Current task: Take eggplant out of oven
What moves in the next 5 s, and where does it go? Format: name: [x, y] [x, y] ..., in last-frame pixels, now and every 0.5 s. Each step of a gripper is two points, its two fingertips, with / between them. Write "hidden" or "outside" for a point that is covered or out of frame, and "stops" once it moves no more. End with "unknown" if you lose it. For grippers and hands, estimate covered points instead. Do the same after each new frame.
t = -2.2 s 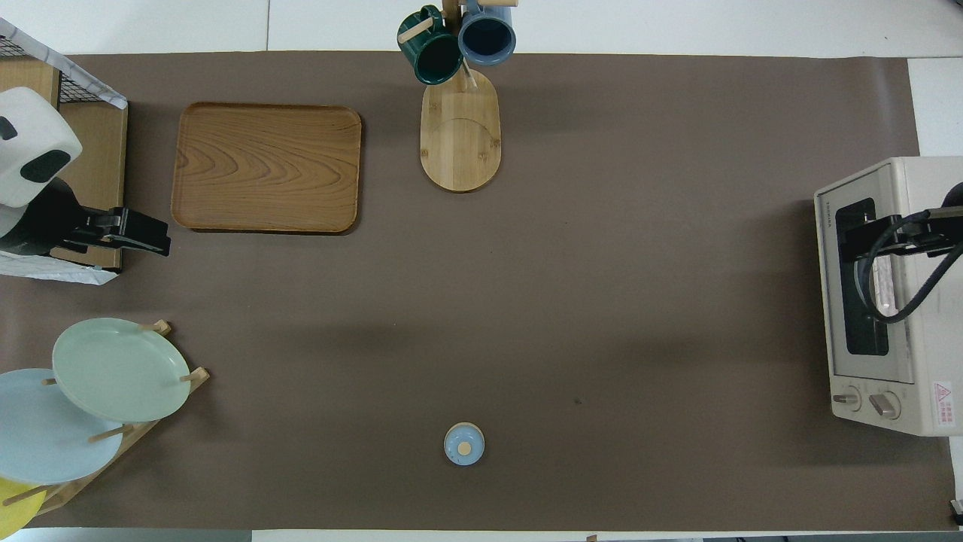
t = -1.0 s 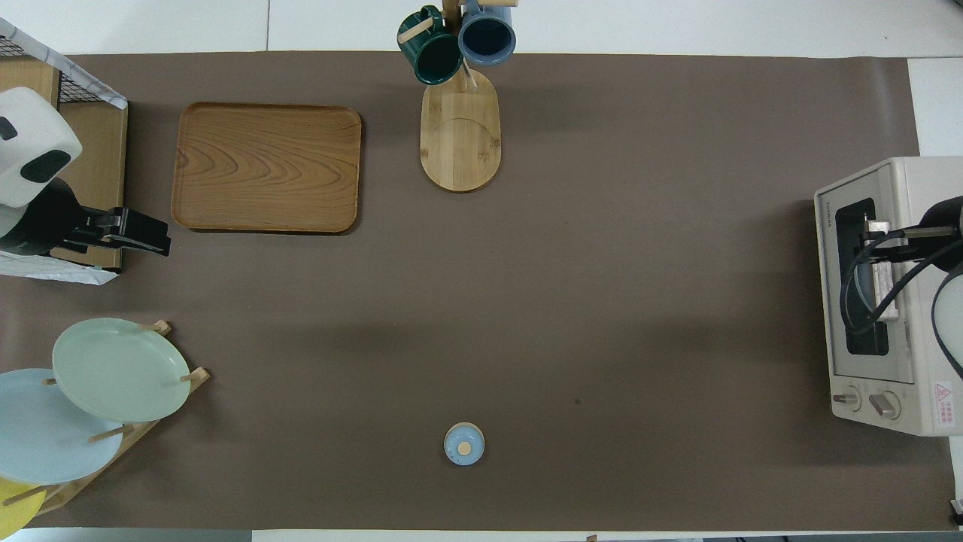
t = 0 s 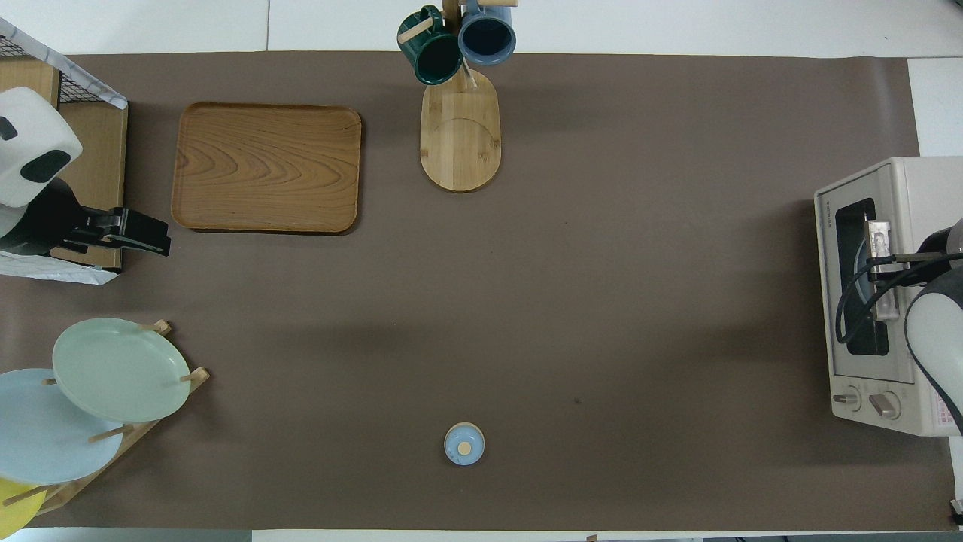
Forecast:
toaster oven door: [865, 275] [865, 275] [843, 276] [820, 278] [794, 281] [785, 283] stops
light blue plate: hidden hidden hidden hidden hidden hidden [882, 277] hidden hidden hidden [857, 274]
robot's right gripper: [878, 277]/[878, 277] [875, 279]/[874, 279] [835, 274]/[835, 274] [776, 268]/[776, 268] [735, 265]/[735, 265] [715, 268]/[715, 268] [707, 268]/[707, 268] [693, 253]/[680, 254] [790, 252]/[768, 254] [804, 266]/[784, 267] [798, 274]/[780, 275]

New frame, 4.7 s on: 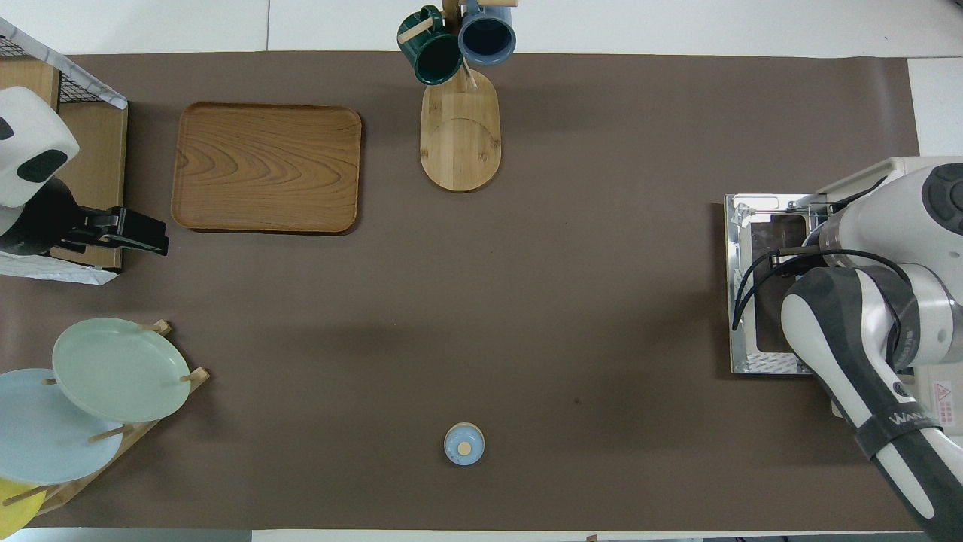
light blue plate: [861, 275] [855, 272] [836, 264] hidden [545, 298] [510, 296] [487, 301] [480, 307] stops
dark purple eggplant: hidden hidden hidden hidden [548, 297] [517, 295] hidden hidden [487, 307] stops
robot's left gripper: [158, 243]/[80, 242] [157, 243]/[79, 242] [157, 243]/[79, 242] [157, 243]/[79, 242] [157, 243]/[79, 242] [157, 242]/[79, 241] [156, 232]/[78, 232] [160, 233]/[82, 232] [242, 242]/[171, 242] [401, 257]/[337, 259] [486, 273]/[431, 274]
robot's right gripper: [799, 267]/[780, 268] [798, 279]/[784, 279] [781, 272]/[780, 272] [667, 257]/[665, 258] [486, 296]/[485, 296] [438, 298]/[437, 298] [428, 288]/[410, 286] [510, 256]/[501, 255] [666, 250]/[665, 250] [705, 269]/[704, 269] [713, 272]/[712, 272]

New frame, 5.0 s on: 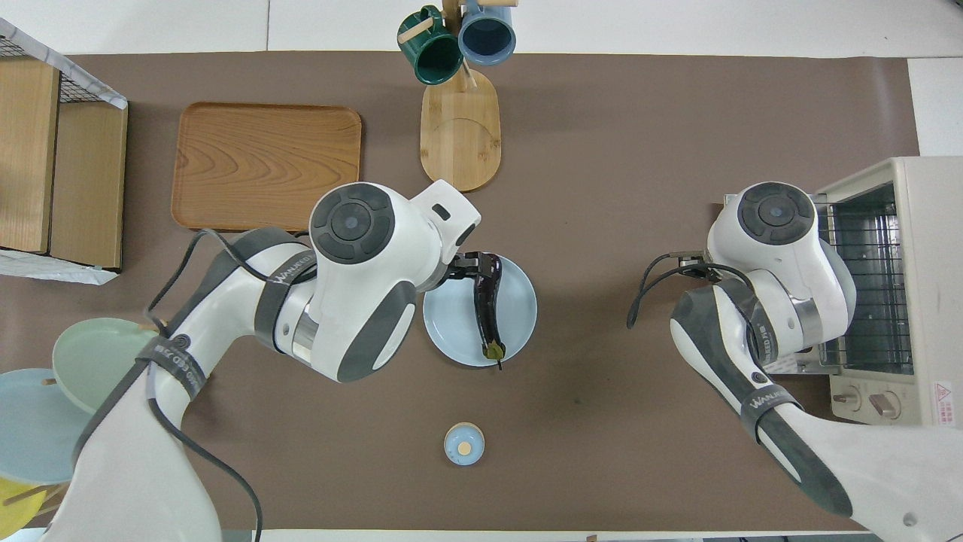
toaster oven door: [781, 283] [782, 283] [789, 281] [836, 278] [865, 275] stops
dark purple eggplant: [487, 307] [487, 307] [485, 305] [439, 264] [401, 234] [308, 188] [262, 162] [271, 163] stops
robot's left gripper: [487, 273]/[432, 274] [511, 294]/[458, 292] [508, 301]/[468, 298] [475, 276]/[454, 276] [342, 189]/[320, 192] [262, 160]/[242, 162] [273, 157]/[254, 159] [280, 154]/[238, 157] [206, 137]/[145, 142] [113, 201]/[33, 206] [126, 263]/[48, 267]
robot's right gripper: [713, 272]/[712, 272] [717, 273]/[717, 273] [768, 265]/[768, 265] [872, 261]/[871, 261] [879, 286]/[878, 286] [862, 270]/[861, 270] [884, 263]/[832, 269] [908, 235]/[829, 240] [906, 238]/[828, 240] [918, 243]/[840, 243] [914, 239]/[835, 241]

